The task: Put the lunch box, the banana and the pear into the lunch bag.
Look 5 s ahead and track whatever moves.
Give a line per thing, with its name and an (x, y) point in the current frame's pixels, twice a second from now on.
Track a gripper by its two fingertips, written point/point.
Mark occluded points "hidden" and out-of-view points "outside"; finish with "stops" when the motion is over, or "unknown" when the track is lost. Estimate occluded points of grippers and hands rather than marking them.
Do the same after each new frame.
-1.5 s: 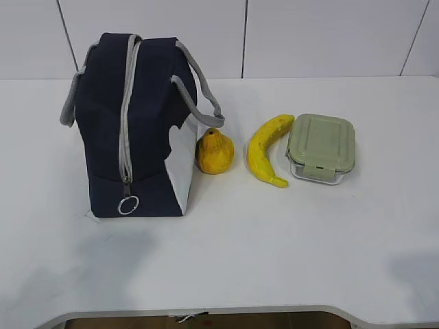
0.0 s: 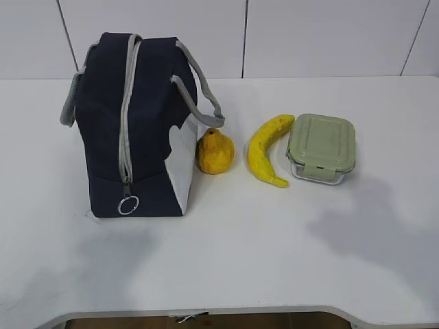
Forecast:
green-lidded lunch box: (321, 148) (321, 148) (321, 148) (321, 148) (321, 148) (321, 148) (321, 148) (321, 148) (317, 147) (304, 145) (302, 145)
robot's right gripper: outside (368, 160)/(399, 170) (350, 128)/(367, 148) (370, 141)/(380, 161) (372, 122)/(382, 145) (367, 112)/(378, 135) (356, 138)/(367, 162) (351, 134)/(360, 155) (337, 130)/(346, 150) (318, 140)/(328, 159) (316, 137)/(325, 156)

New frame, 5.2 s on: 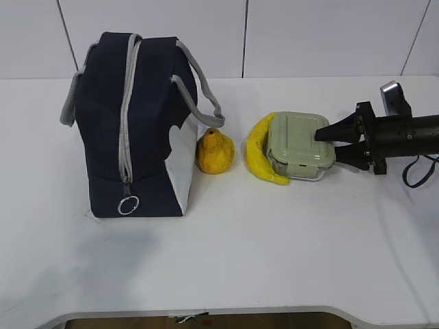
navy lunch bag: (136, 126) (136, 126) (136, 126) (136, 126) (136, 126) (136, 126) (136, 126) (136, 125) (136, 124) (142, 122) (125, 112)
green-lidded lunch box: (301, 145) (301, 145) (307, 132) (314, 119) (299, 59) (236, 34) (204, 20) (191, 16) (179, 13) (164, 22) (185, 66)
robot's left gripper: outside outside outside outside outside outside (29, 66)/(51, 58) (84, 68)/(102, 60) (95, 78)/(97, 77) (109, 55)/(110, 54) (123, 36)/(124, 35)
robot's right gripper: (317, 138)/(324, 154) (317, 138)/(324, 154) (316, 140)/(323, 155) (327, 123)/(336, 137) (318, 48)/(326, 67) (264, 11)/(270, 38) outside/(240, 25) outside/(224, 13) outside/(219, 17) outside/(208, 21) (204, 60)/(218, 76)

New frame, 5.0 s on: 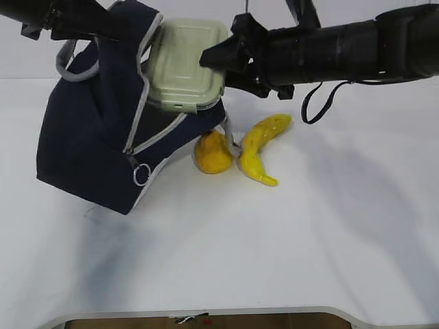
navy lunch bag: (125, 112) (153, 107) (154, 112) (154, 115) (153, 117) (146, 115) (130, 115) (119, 118) stops
green-lidded lunch box: (185, 66) (172, 77) (169, 113) (168, 118) (166, 123) (160, 128) (154, 129) hidden hidden hidden hidden
robot's left gripper: (123, 36)/(124, 35) (170, 39)/(171, 38) (169, 42)/(170, 42) (177, 55)/(178, 54) (179, 62)/(180, 61) (151, 56)/(152, 55) (93, 69)/(94, 68) (74, 90)/(75, 89) stops
robot's right gripper: (204, 60)/(218, 76) (182, 65)/(196, 81) (180, 108)/(194, 120) (179, 113)/(194, 126) (178, 113)/(192, 128) (199, 85)/(216, 97) (232, 98)/(252, 103) (252, 95)/(275, 101) (249, 115)/(270, 120) (251, 129)/(271, 133) (240, 134)/(261, 137)

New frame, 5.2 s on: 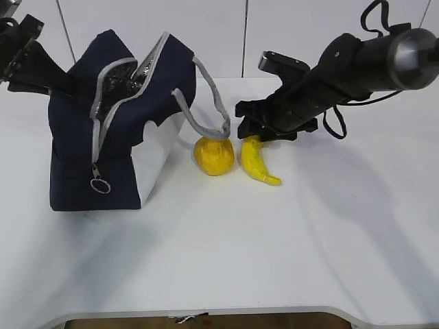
navy lunch bag: (117, 119) (117, 119) (116, 120) (116, 120) (118, 119) (124, 116) (128, 113) stops
yellow banana: (259, 148) (259, 146) (263, 146) (260, 146) (253, 131) (216, 58) (176, 49) (168, 79) (151, 96) (140, 105) (131, 99)
robot's left gripper: (75, 94)/(76, 93) (75, 94)/(75, 93) (73, 95)/(74, 95) (73, 96)/(74, 96) (74, 96)/(75, 95) (81, 83)/(81, 82) (88, 65)/(88, 64) (90, 59)/(90, 58) stops
robot's right gripper: (240, 135)/(261, 139) (242, 142)/(264, 145) (238, 146)/(261, 150) (242, 150)/(257, 152) (241, 147)/(256, 146) (219, 42)/(235, 45) (150, 44)/(167, 53) (152, 78)/(170, 84) (133, 85)/(150, 95) (115, 84)/(130, 95) (110, 73)/(124, 86)

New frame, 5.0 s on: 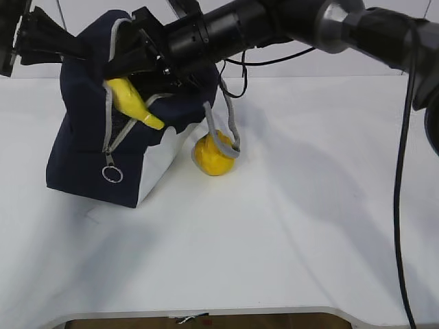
navy lunch bag: (126, 110) (125, 107) (123, 103) (121, 97) (117, 96) (115, 97) (116, 100) (117, 102) (101, 112) (95, 112) (93, 112)
yellow banana: (130, 99) (126, 83) (123, 70) (120, 60) (122, 45) (122, 46) (121, 62) hidden hidden hidden hidden
robot's left gripper: (89, 59)/(90, 57) (89, 54)/(89, 52) (88, 51)/(89, 50) (86, 47)/(87, 45) (86, 47)/(86, 46) (84, 51)/(85, 50) (87, 53)/(88, 52) (86, 56)/(87, 55) (60, 79)/(61, 78) (52, 85)/(53, 84) (48, 90)/(49, 89)
robot's right gripper: (109, 71)/(124, 85) (105, 50)/(119, 64) (101, 39)/(116, 56) (101, 25)/(114, 42) (105, 6)/(117, 23) (103, 15)/(114, 32) (97, 24)/(118, 50) (124, 22)/(143, 45) (183, 41)/(207, 45) (205, 109)/(229, 102) (205, 139)/(226, 125)

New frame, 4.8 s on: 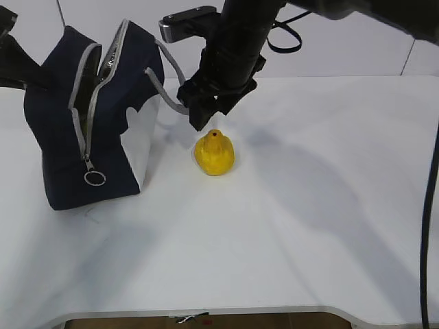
yellow pear: (214, 153) (214, 153) (214, 153) (214, 156) (226, 112) (191, 68) (129, 58) (97, 61) (98, 97) (95, 118) (94, 119)
robot's left gripper: (50, 88)/(51, 87) (48, 90)/(49, 89) (47, 91)/(48, 90) (46, 93)/(47, 92) (46, 93)/(47, 93) (46, 93)/(47, 93) (52, 85)/(53, 84) (54, 81)/(55, 80) stops
robot's right gripper: (200, 124)/(223, 111) (204, 143)/(226, 129) (200, 148)/(221, 134) (206, 145)/(218, 137) (210, 106)/(224, 99) (199, 46)/(217, 43) (95, 12)/(113, 19) (99, 31)/(115, 37) (114, 58)/(135, 60) (106, 34)/(139, 40) (147, 36)/(178, 36)

